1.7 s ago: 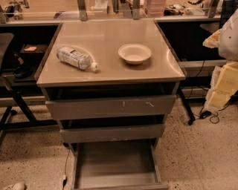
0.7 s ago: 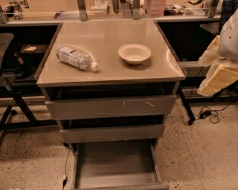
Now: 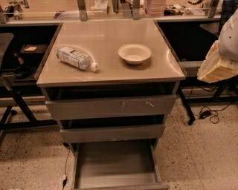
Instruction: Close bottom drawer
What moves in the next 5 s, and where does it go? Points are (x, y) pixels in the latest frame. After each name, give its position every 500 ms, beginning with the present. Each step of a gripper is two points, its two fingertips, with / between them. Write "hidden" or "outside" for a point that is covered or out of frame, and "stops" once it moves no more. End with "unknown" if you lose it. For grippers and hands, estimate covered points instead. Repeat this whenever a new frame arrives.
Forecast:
robot gripper with yellow fingers: (198, 75)/(199, 78) (190, 98)/(191, 102) (182, 121)/(183, 125) (167, 151)/(168, 155) (165, 162)/(167, 166) outside outside outside outside outside outside

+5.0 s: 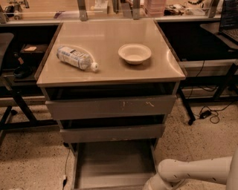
gray drawer: (117, 166) (117, 166) (117, 165) (116, 164) (116, 163) (116, 162) (116, 161) stops

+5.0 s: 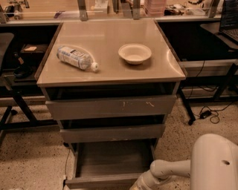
gray drawer: (116, 160) (116, 160) (116, 160) (116, 160) (116, 160) (115, 154) (114, 149) stops
robot gripper with yellow fingers: outside (126, 185)/(127, 187) (127, 184)/(127, 188) (128, 183)/(126, 189) (129, 181)/(125, 189) (132, 177)/(125, 189) (135, 172)/(125, 189) (130, 180)/(126, 189) (127, 183)/(128, 185) (125, 177)/(127, 179) (125, 172)/(126, 174)

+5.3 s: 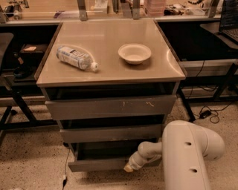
gray drawer: (114, 148) (114, 145) (114, 144) (114, 144) (114, 142) (113, 140) stops
robot gripper with yellow fingers: (124, 168)/(125, 170) (123, 164)/(125, 166) (123, 164)/(125, 166) (123, 164)/(125, 166) (128, 156)/(123, 171) (133, 149)/(122, 176) (136, 150)/(123, 177) (152, 141)/(134, 158) (164, 138)/(141, 147) (167, 138)/(146, 146) (178, 137)/(162, 145)

